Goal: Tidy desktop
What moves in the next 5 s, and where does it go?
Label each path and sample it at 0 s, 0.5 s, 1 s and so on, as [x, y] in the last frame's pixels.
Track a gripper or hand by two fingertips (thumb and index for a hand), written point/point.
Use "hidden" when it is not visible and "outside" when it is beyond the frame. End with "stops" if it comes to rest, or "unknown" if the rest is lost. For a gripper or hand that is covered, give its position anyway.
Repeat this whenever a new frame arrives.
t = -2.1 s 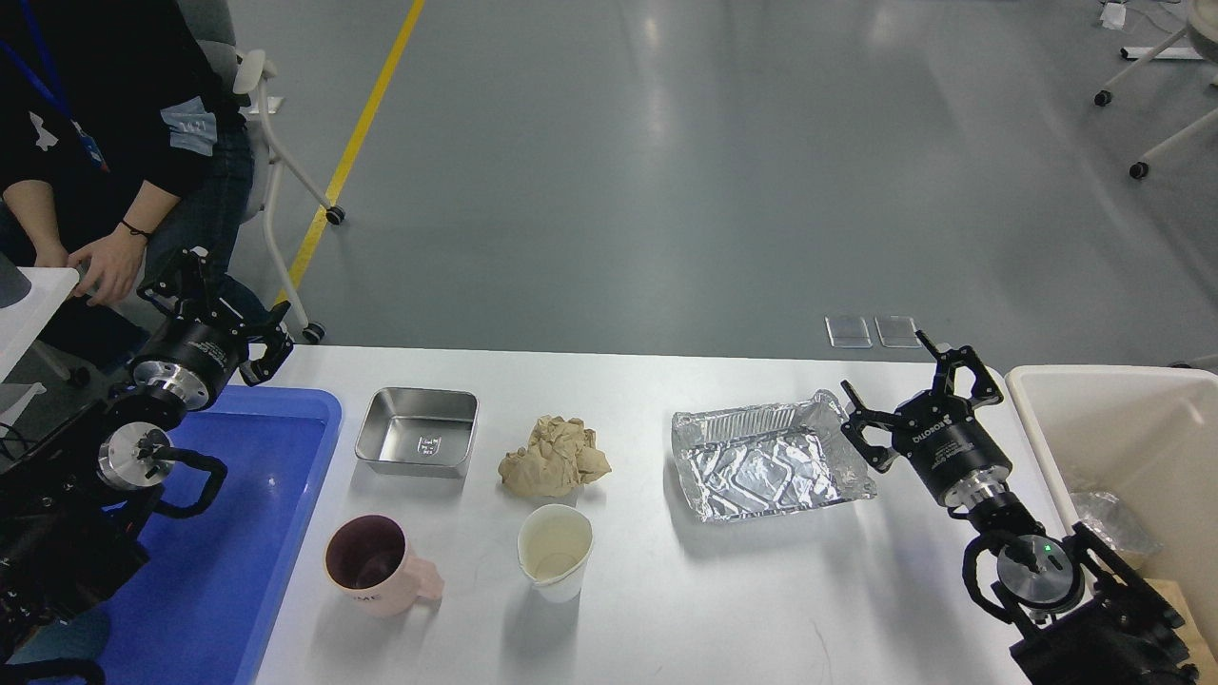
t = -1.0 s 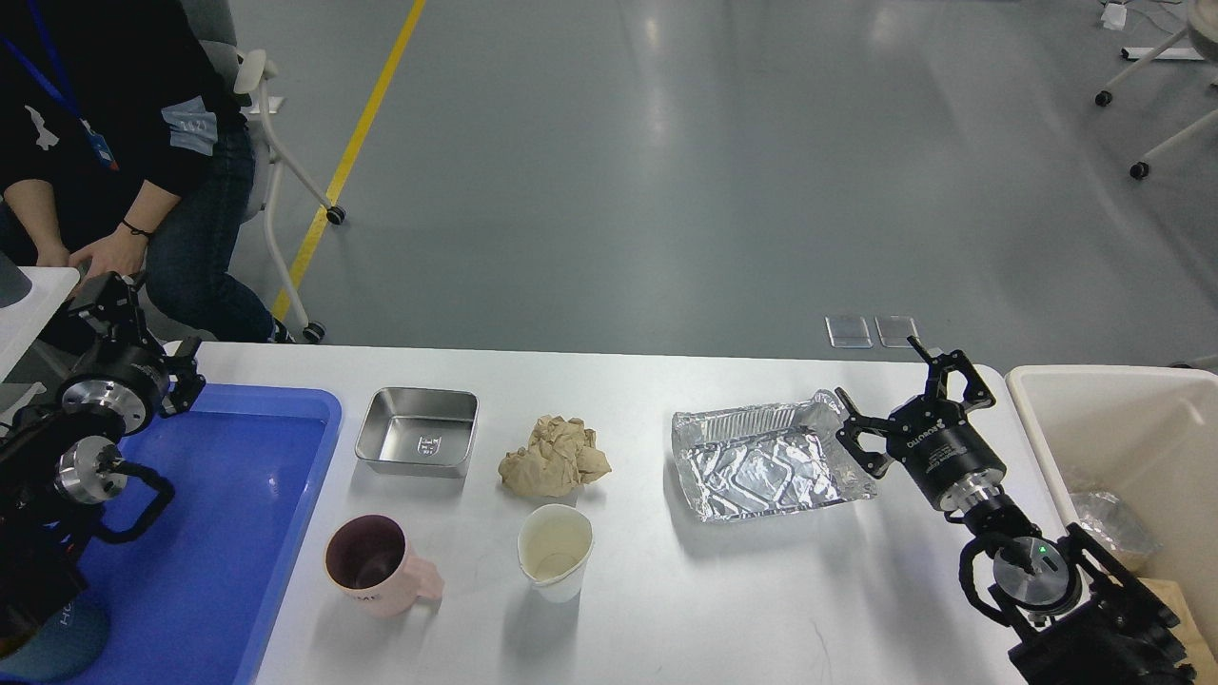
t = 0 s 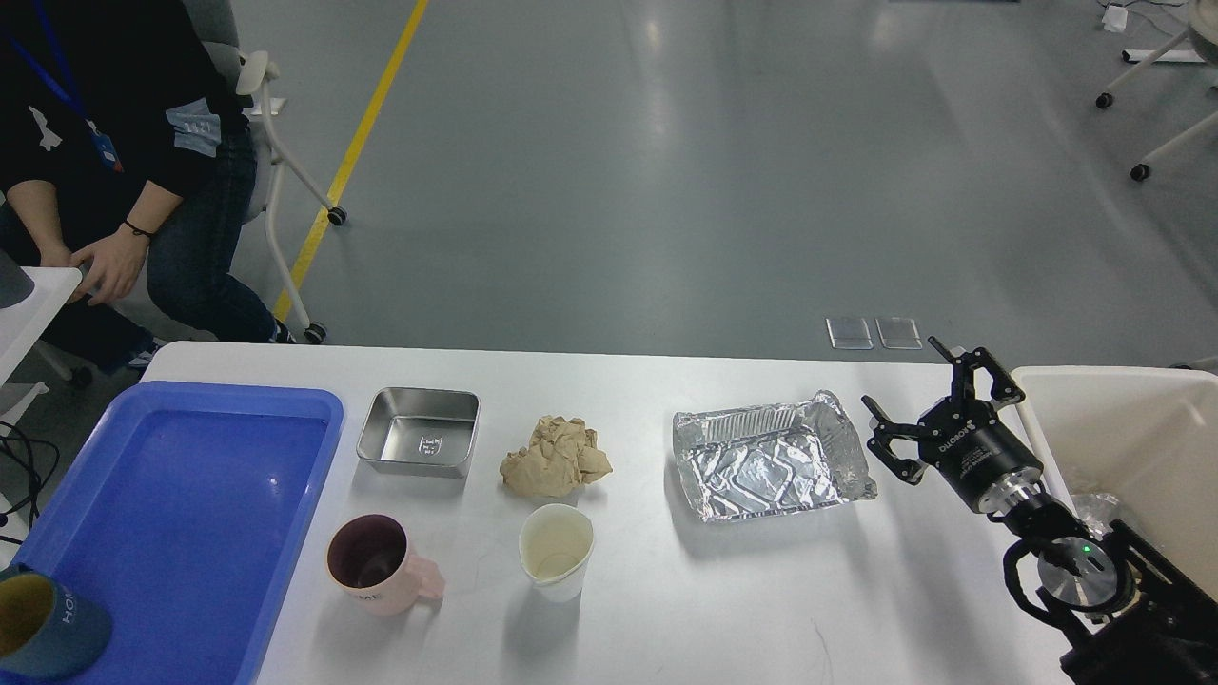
human hand on the left: [72, 268]/[67, 289] [70, 268]/[65, 289] [70, 268]/[65, 289] outside outside outside outside outside outside [130, 337]/[111, 360] [131, 346]/[112, 371]
human hand on the right: [70, 261]/[74, 297] [69, 261]/[71, 298] [44, 237]/[46, 271] [0, 196]/[0, 225] outside outside outside [152, 332]/[165, 353] [152, 336]/[164, 358] [153, 346]/[164, 369] [147, 346]/[156, 368]
robot's left gripper: outside [42, 359]/outside [158, 348]/[96, 385] [142, 351]/[74, 388] [30, 419]/outside [50, 424]/outside [142, 394]/[51, 416] [353, 426]/[276, 412] [344, 475]/[266, 457] [335, 529]/[258, 511] [320, 520]/[240, 507]
robot's right gripper: [923, 334]/[863, 388] [929, 328]/[869, 383] [934, 321]/[876, 378] [936, 322]/[878, 379] [938, 322]/[880, 379] [945, 321]/[886, 378] [958, 318]/[899, 376] [1014, 294]/[952, 354] [1016, 296]/[954, 356] [1017, 303]/[956, 363] [1014, 311]/[953, 371]

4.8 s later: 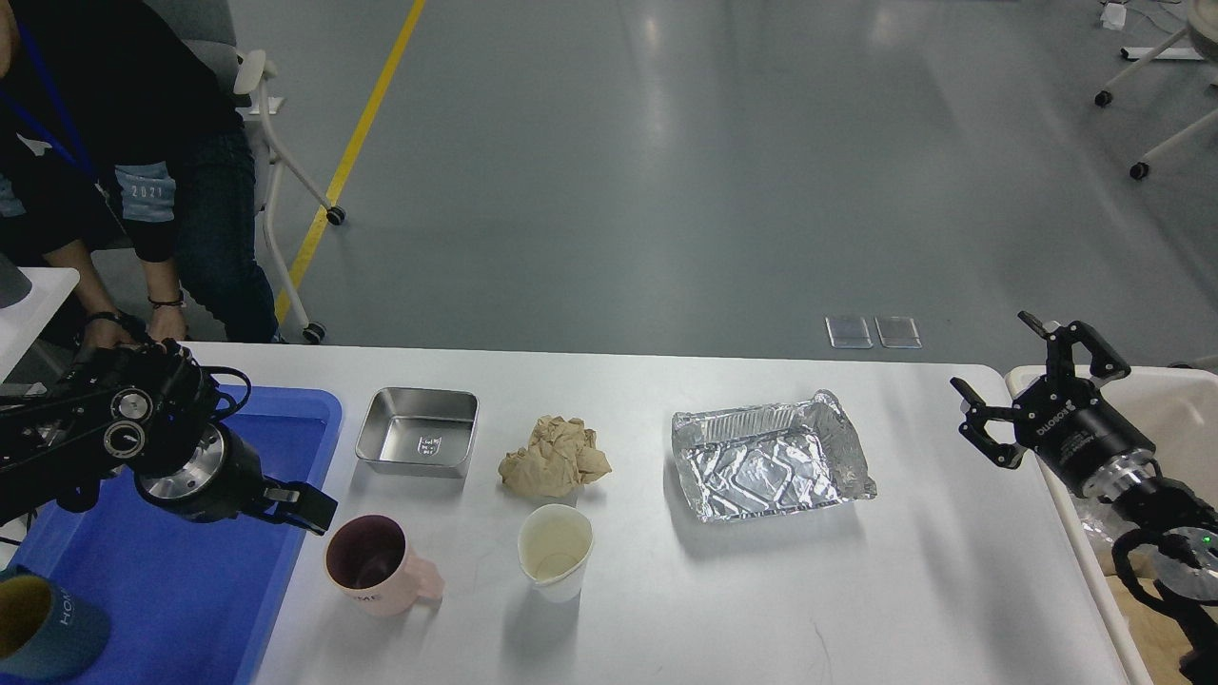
pink mug: [381, 565] [381, 565] [381, 565] [381, 565] [347, 572] [327, 568] [354, 539] [379, 507] [395, 452] [363, 361] [275, 323]
human hand on the left: [131, 346]/[112, 369] [131, 346]/[111, 373] [133, 344]/[112, 368] [136, 342]/[114, 365] [137, 342]/[114, 365] [140, 341]/[117, 363] [137, 342]/[114, 364] [131, 346]/[109, 368] [105, 299]/[91, 321] [98, 346]/[73, 362] outside
human hand on the right: [148, 344]/[156, 367] [146, 348]/[156, 370] [143, 349]/[153, 371] [143, 351]/[151, 374] [143, 352]/[150, 375] [143, 352]/[150, 375] [143, 352]/[152, 373] [142, 350]/[152, 372] [134, 312]/[143, 338] [124, 344]/[117, 369] [121, 288]/[123, 314]
robot's left gripper: [321, 517]/[242, 503] [340, 526]/[262, 512] [361, 534]/[285, 519] [347, 550]/[301, 540] [306, 548]/[291, 544] [284, 542]/[284, 542] [309, 520]/[309, 520] [340, 486]/[340, 486] [351, 443]/[351, 443] [306, 352]/[306, 352] [208, 308]/[208, 308]
robot's right gripper: [1014, 309]/[954, 369] [1017, 312]/[956, 372] [1019, 322]/[959, 382] [1019, 323]/[959, 383] [1019, 327]/[959, 386] stops

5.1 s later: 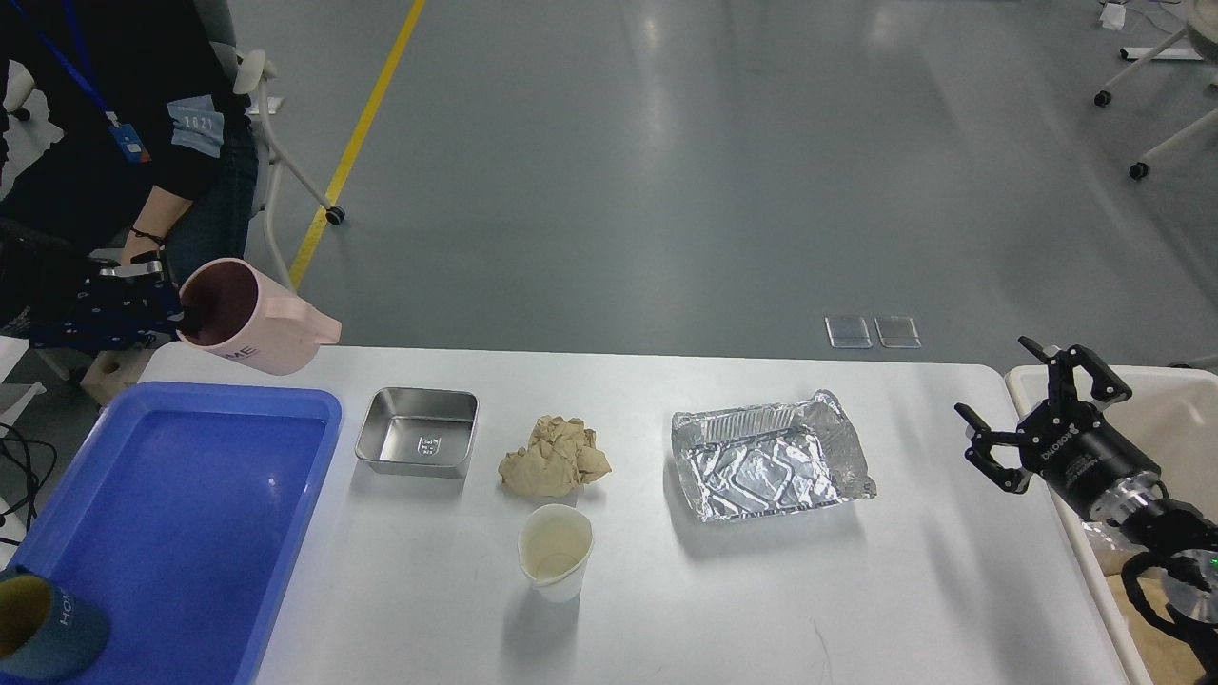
pink mug: [255, 316] [123, 388] [198, 485] [195, 538] [157, 582] [174, 613] [151, 619] [147, 633] [169, 609] stops
robot's left gripper: [189, 321]/[189, 321] [52, 387]/[52, 387] [133, 467]/[133, 467] [138, 516]/[138, 516] [101, 555]/[101, 555] [130, 590]/[130, 590] [140, 573]/[119, 572] [178, 523]/[106, 520] [200, 389]/[106, 407] [165, 360]/[78, 400] [241, 395]/[185, 457]
robot's right gripper: [1015, 334]/[957, 394] [1013, 331]/[958, 393] [1013, 331]/[958, 393] [1016, 332]/[960, 393] [1016, 332]/[960, 394] [1018, 334]/[963, 395] [1018, 331]/[962, 393] [1018, 332]/[962, 393] [1017, 328]/[961, 389] [1029, 324]/[974, 387] [1037, 328]/[982, 391]

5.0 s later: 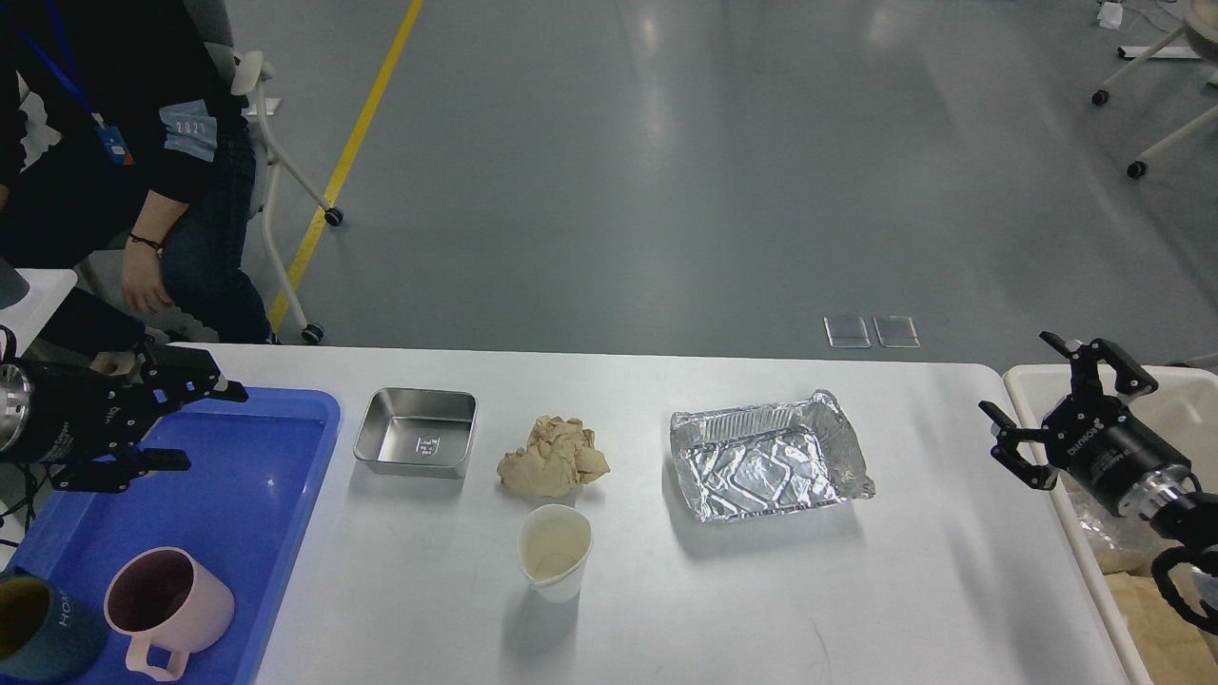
robot's left gripper: [244, 393]/[191, 456] [116, 477]/[52, 551] [16, 392]/outside [5, 253]/outside [33, 218]/[51, 310] outside [27, 428]/outside [41, 402]/outside [63, 344]/[5, 415] [93, 347]/[36, 416] [77, 315]/[17, 383]

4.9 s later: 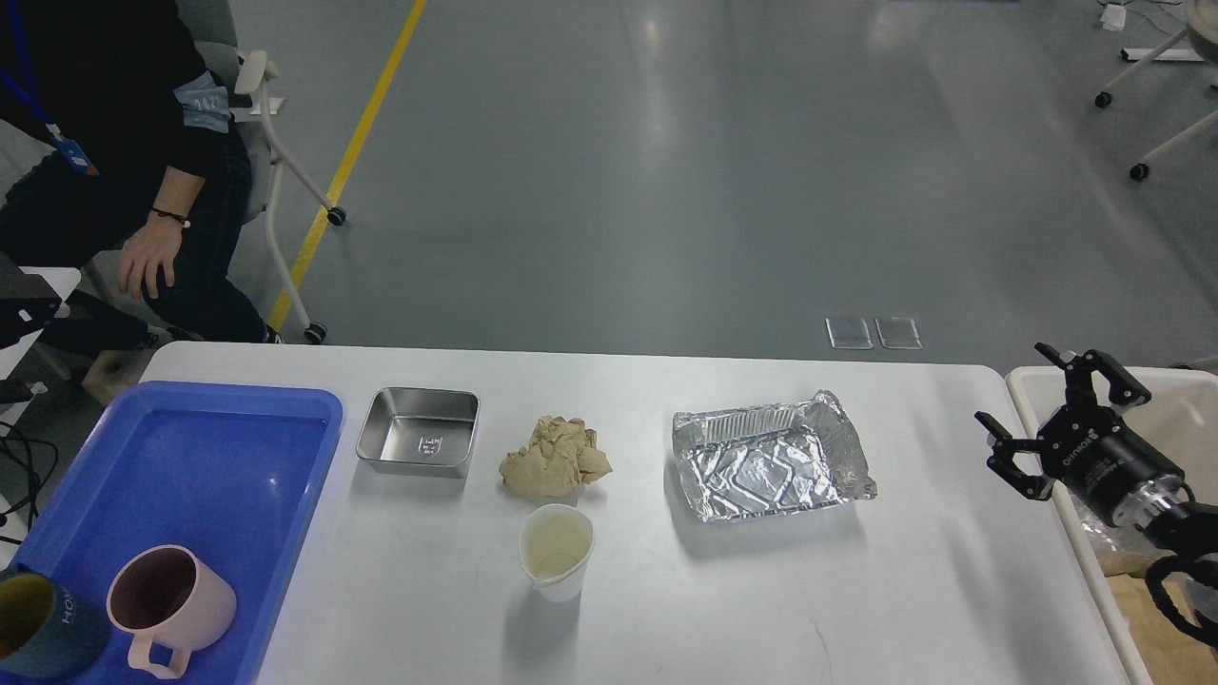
robot's left gripper: [85, 317]/[27, 385] [86, 343]/[33, 414] outside outside [1, 230]/outside outside [131, 309]/[58, 354] [326, 325]/[257, 351] [361, 380]/[293, 403] [382, 402]/[317, 424] [403, 416]/[341, 433]
robot's right gripper: [1031, 340]/[977, 402] [1021, 343]/[967, 405] [1010, 345]/[956, 407] [1011, 347]/[958, 408] [1012, 348]/[959, 410] [1011, 346]/[957, 407] [1016, 344]/[961, 405] [1022, 355]/[968, 416] [1020, 361]/[966, 422] [1016, 366]/[963, 427] [1016, 372]/[963, 433]

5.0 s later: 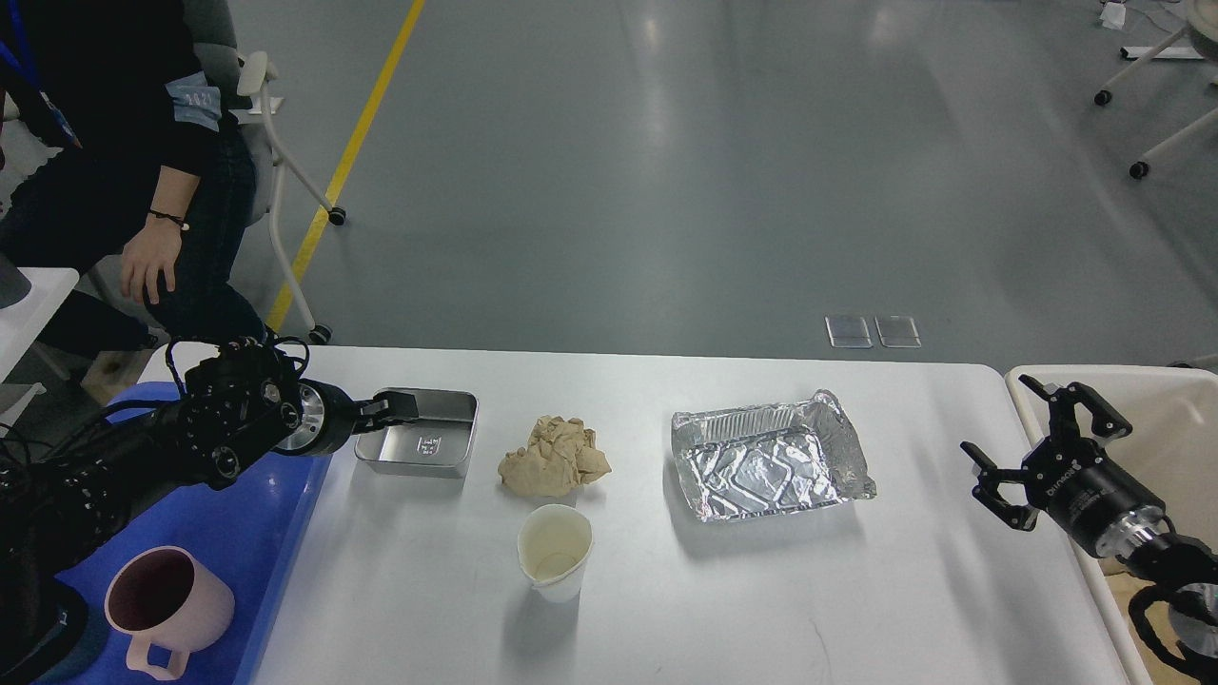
small stainless steel tray: [417, 432] [417, 432] [417, 432] [422, 431] [427, 430] [435, 418] [432, 389] [398, 340] [288, 298] [179, 257] [101, 389]
robot's left gripper: [403, 416]/[341, 434] [400, 429]/[346, 443] [407, 416]/[352, 428] [389, 419]/[354, 427] [383, 424]/[369, 427] [391, 425]/[391, 425] [396, 410]/[396, 410] [353, 340]/[353, 340] [215, 252]/[215, 252] [119, 277]/[119, 278] [13, 445]/[12, 446]

